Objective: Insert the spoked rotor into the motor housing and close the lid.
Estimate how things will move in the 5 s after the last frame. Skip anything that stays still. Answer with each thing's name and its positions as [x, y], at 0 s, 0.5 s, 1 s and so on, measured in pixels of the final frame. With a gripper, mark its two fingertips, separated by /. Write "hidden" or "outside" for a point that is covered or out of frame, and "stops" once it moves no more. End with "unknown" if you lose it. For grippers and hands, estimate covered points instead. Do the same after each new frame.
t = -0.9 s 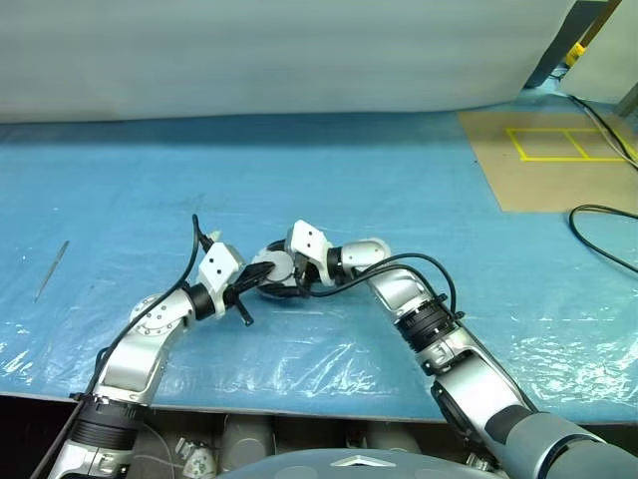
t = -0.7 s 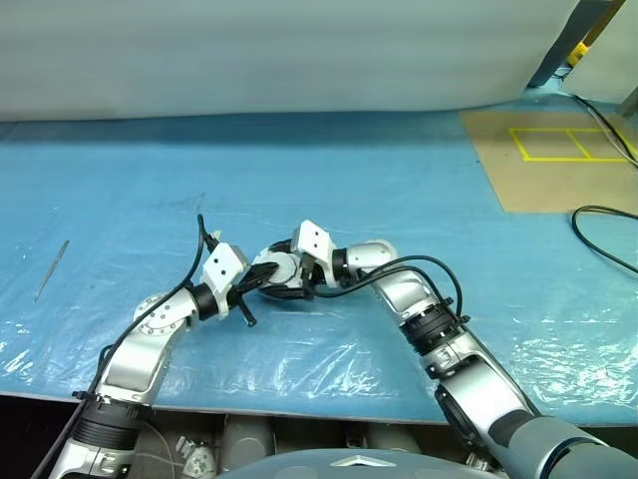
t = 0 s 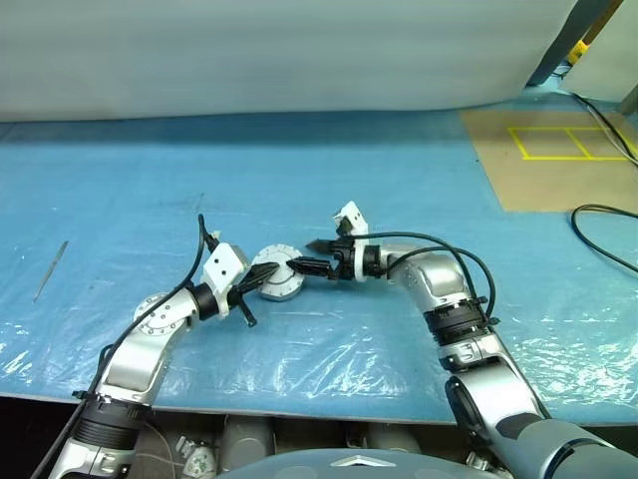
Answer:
round silver lid: [279, 268] [279, 268] [270, 265] [269, 262] [269, 258] [272, 240] [277, 210] [280, 187] [254, 192] [250, 194] [257, 198]
round silver motor housing: [279, 273] [279, 273] [270, 271] [270, 268] [270, 264] [273, 245] [278, 216] [281, 192] [255, 196] [251, 197] [258, 201]
left gripper: [279, 264]/[271, 275] [279, 264]/[271, 275] [273, 259]/[265, 271] [272, 258]/[264, 269] [271, 256]/[263, 267] [263, 242]/[258, 252] [252, 220]/[250, 229] [247, 199]/[248, 208] [257, 189]/[257, 205] [250, 179]/[250, 194] [252, 181]/[252, 196]
right gripper: [286, 262]/[305, 245] [281, 280]/[289, 278] [280, 263]/[285, 273] [282, 256]/[286, 268] [284, 248]/[287, 261] [286, 231]/[288, 244] [294, 205]/[294, 219] [299, 185]/[296, 199] [276, 188]/[276, 202] [272, 188]/[273, 202] [273, 178]/[278, 205]

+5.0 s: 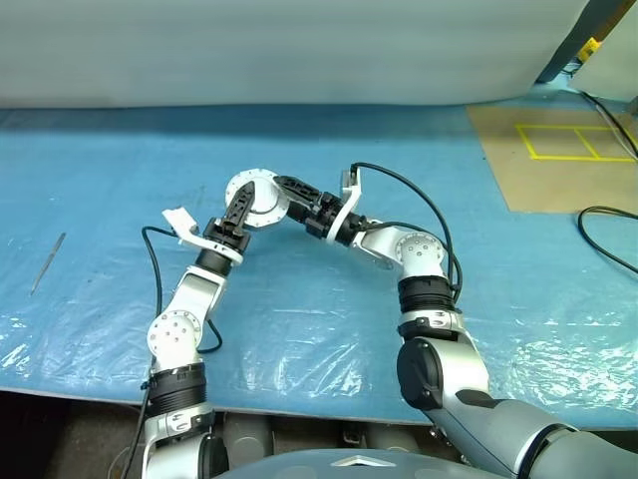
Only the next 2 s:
round silver lid: [257, 198] [220, 189] [155, 214] [151, 212] [146, 215]
round silver motor housing: [258, 201] [221, 193] [157, 219] [152, 218] [148, 221]
left gripper: [252, 181]/[252, 196] [209, 175]/[211, 190] [143, 204]/[148, 219] [133, 198]/[141, 218] [91, 220]/[81, 250]
right gripper: [273, 178]/[278, 205] [275, 176]/[283, 199] [267, 179]/[277, 200] [258, 184]/[270, 201] [251, 209]/[258, 219]

